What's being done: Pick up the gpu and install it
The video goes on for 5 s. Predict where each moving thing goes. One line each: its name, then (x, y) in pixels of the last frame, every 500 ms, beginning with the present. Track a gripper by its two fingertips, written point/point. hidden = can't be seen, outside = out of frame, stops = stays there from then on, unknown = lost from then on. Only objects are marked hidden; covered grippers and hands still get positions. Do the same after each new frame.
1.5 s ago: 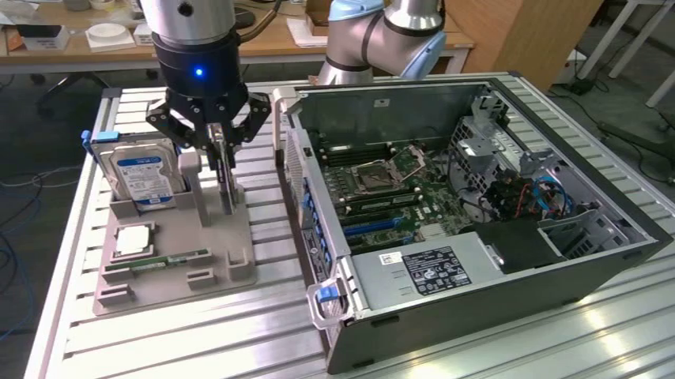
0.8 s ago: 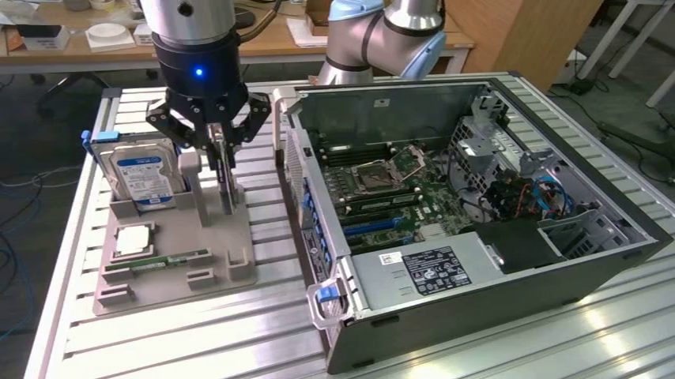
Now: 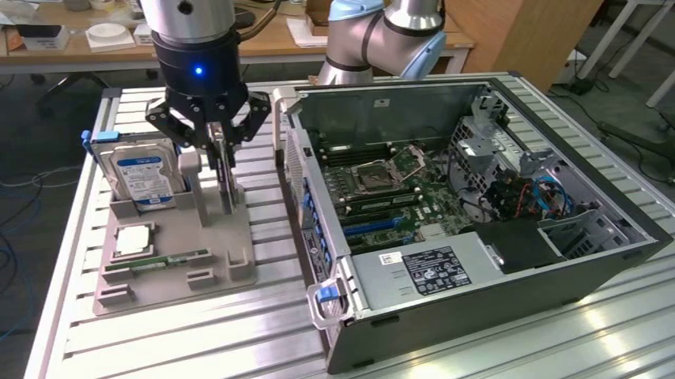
graphics card: (224, 169) (223, 165) (222, 161) (221, 157) (220, 153) (219, 147) (218, 140) (216, 133) (215, 126) stops
gripper: (230, 164)/(216, 166) (230, 161)/(215, 162) (229, 158)/(214, 160) (229, 155)/(214, 157) (228, 151)/(213, 152) (228, 147)/(212, 148) (227, 142)/(211, 144) (225, 133)/(209, 135) (224, 125)/(208, 126) stops

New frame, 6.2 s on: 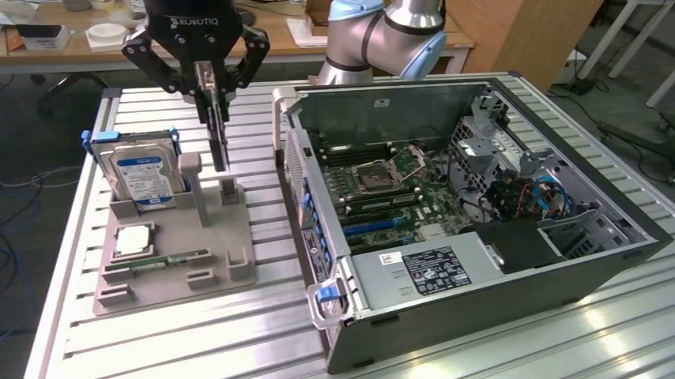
graphics card: (214, 119) (220, 118) (226, 117) (232, 116) (238, 115) (249, 114) (258, 113) (266, 113) (274, 113) (280, 112) (286, 112)
gripper: (223, 120)/(207, 121) (223, 118)/(206, 119) (225, 117)/(208, 119) (234, 117)/(217, 118) (244, 116)/(228, 117) (254, 116)/(238, 117) (263, 115)/(247, 116) (270, 115)/(254, 116) (276, 114)/(260, 116) (281, 114)/(265, 115) (286, 114)/(270, 115)

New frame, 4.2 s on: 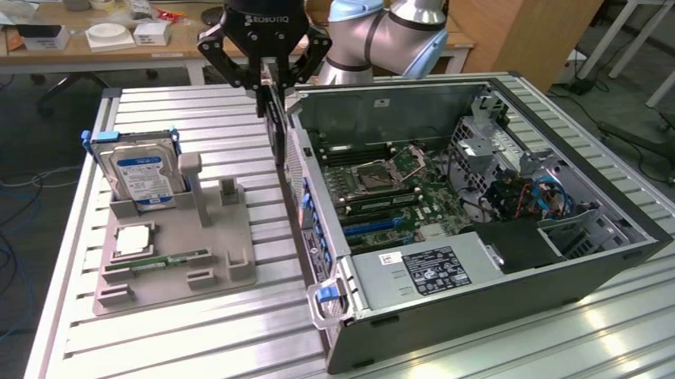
graphics card: (276, 113) (282, 112) (289, 112) (296, 112) (302, 112) (308, 113) (314, 114) (319, 114) (326, 115) (333, 115) (340, 115)
gripper: (278, 114)/(262, 115) (283, 114)/(267, 115) (289, 113)/(273, 115) (296, 113)/(281, 114) (303, 113)/(288, 114) (306, 114)/(291, 115) (308, 115)/(293, 117) (316, 115)/(301, 116) (326, 114)/(311, 115) stops

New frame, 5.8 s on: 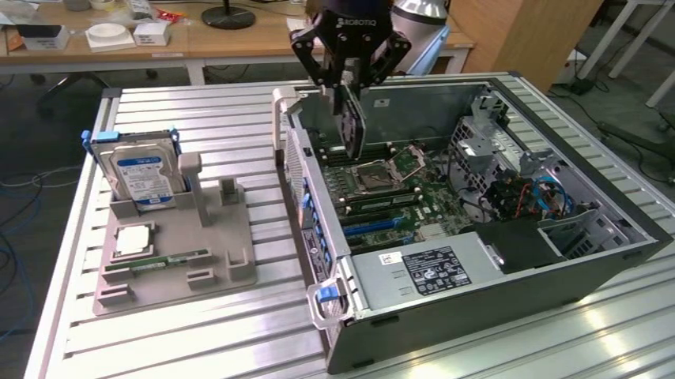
graphics card: (351, 115) (361, 114) (372, 114) (382, 114) (393, 113) (404, 112) (414, 111) (421, 111) (429, 110) (436, 109) (441, 108)
gripper: (350, 113)/(336, 113) (360, 112)/(346, 113) (368, 112)/(355, 112) (379, 111)/(365, 112) (389, 110)/(376, 111) (401, 109)/(388, 110) (409, 109)/(396, 109) (415, 108)/(403, 108) (424, 107)/(411, 107) (433, 106)/(421, 106) (438, 106)/(426, 106)

